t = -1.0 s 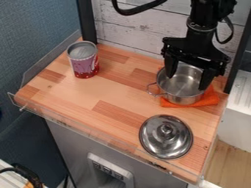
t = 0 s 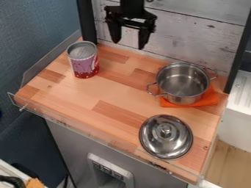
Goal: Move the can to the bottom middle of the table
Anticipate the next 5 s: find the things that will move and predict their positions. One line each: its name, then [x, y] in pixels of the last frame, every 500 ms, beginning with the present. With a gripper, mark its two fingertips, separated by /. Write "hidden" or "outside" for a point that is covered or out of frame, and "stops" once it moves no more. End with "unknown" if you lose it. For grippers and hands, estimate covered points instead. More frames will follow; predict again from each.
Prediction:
purple and red can: [84, 60] [84, 60] [87, 59] [90, 59] [89, 60] [87, 61] [87, 61] [88, 61] [90, 58] [87, 63] [87, 63]
black robot gripper: [116, 43]/[140, 49] [99, 42]/[122, 47] [91, 42]/[113, 47] [85, 44]/[106, 50] [77, 57]/[99, 64] [73, 67]/[98, 71] [79, 53]/[102, 58] [84, 42]/[106, 48] [86, 40]/[107, 46] [84, 38]/[106, 44] [86, 40]/[107, 45]

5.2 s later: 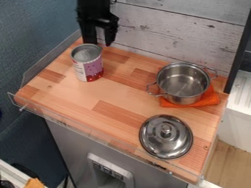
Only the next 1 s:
purple and red can: [87, 63] [82, 78] [77, 94]
black robot gripper: [86, 41]/[108, 46] [80, 59]/[103, 65] [74, 78]/[98, 84]

